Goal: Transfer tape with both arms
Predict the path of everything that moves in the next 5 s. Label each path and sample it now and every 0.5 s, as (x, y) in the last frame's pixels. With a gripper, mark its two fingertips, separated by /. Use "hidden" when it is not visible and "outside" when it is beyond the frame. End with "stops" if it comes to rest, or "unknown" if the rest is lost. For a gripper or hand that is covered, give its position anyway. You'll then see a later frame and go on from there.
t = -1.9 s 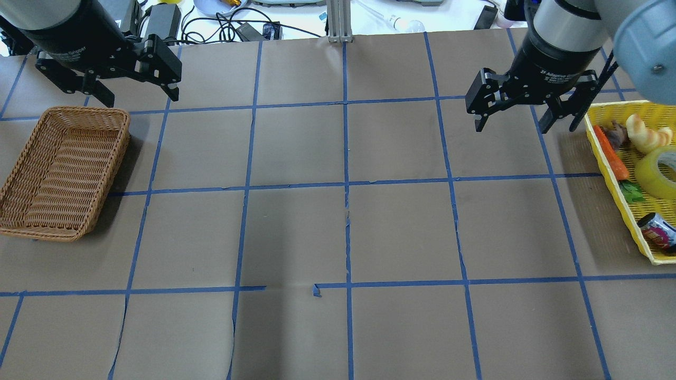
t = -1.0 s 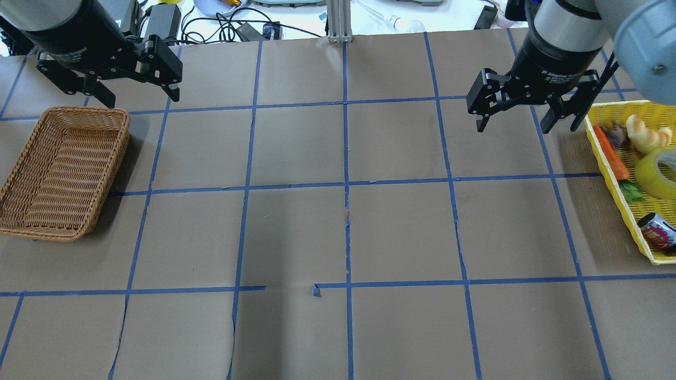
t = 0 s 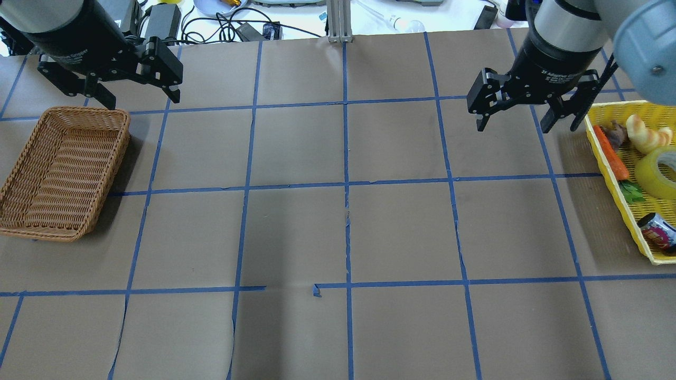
robot's right gripper: (481, 127)/(540, 129) (481, 127)/(539, 129) (481, 129)/(540, 132) (481, 129)/(540, 132) (480, 128)/(538, 132) (479, 129)/(538, 133) (481, 128)/(540, 132) (510, 118)/(567, 126) (549, 110)/(607, 121) (593, 110)/(649, 119) (642, 117)/outside

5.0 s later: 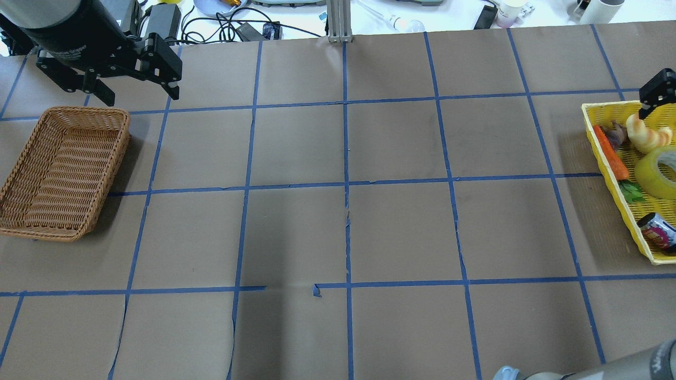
yellow tape roll: (661, 172) (661, 172) (661, 172) (662, 175) (663, 180) (669, 175) (674, 169) hidden hidden (599, 118) (536, 118)
robot's right gripper: (643, 117)/outside (644, 139)/outside (641, 156)/outside (632, 169)/(675, 178) (638, 175)/(657, 179) (647, 172)/(657, 175) (658, 164)/(669, 166) (661, 160)/(672, 162) (668, 153)/outside (625, 126)/(637, 127) (502, 111)/(513, 113)

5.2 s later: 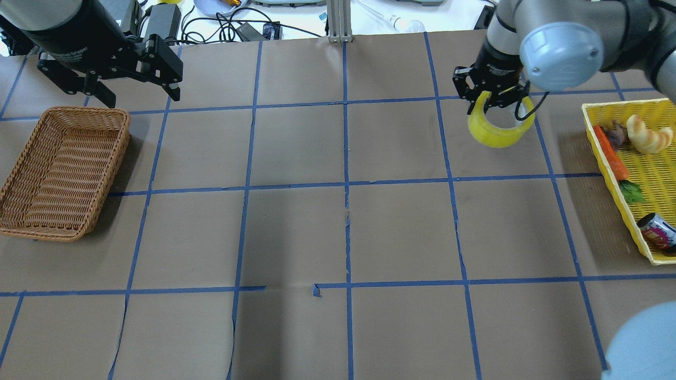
yellow tape roll: (501, 118) (440, 130) (378, 150) (351, 164) (345, 169) stops
robot's left gripper: (117, 103)/(176, 96) (117, 105)/(176, 98) (117, 105)/(176, 98) (116, 105)/(175, 99) (115, 105)/(174, 99) (115, 105)/(174, 98) (131, 118)/(188, 112) (223, 144)/(267, 133) (278, 154)/(317, 145) (305, 163)/(340, 155) (319, 172)/(342, 167)
robot's right gripper: (472, 112)/(482, 114) (410, 123)/(419, 126) (353, 142)/(361, 146) (324, 156)/(332, 160) (319, 154)/(338, 162) (329, 121)/(366, 135) (401, 83)/(446, 95) (441, 82)/(491, 91) (472, 83)/(523, 88) (483, 83)/(535, 89) (484, 89)/(536, 94)

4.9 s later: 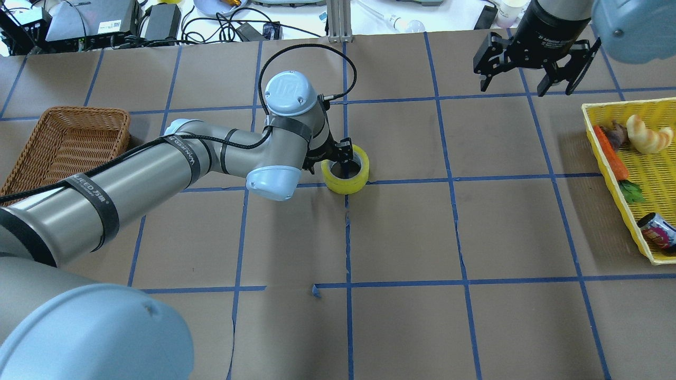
yellow tape roll: (345, 169) (348, 169) (309, 141) (209, 117) (138, 127) (69, 141) (46, 149) (71, 165) (78, 169) stops
robot's left gripper: (314, 170)/(343, 164) (327, 173)/(336, 171) (287, 145)/(296, 144) (189, 118)/(199, 117) (98, 132)/(107, 132) (41, 137)/(49, 138) (36, 149)/(43, 151) (52, 154)/(61, 156) (46, 126)/(72, 131) (105, 100)/(141, 96) (156, 89)/(205, 83)

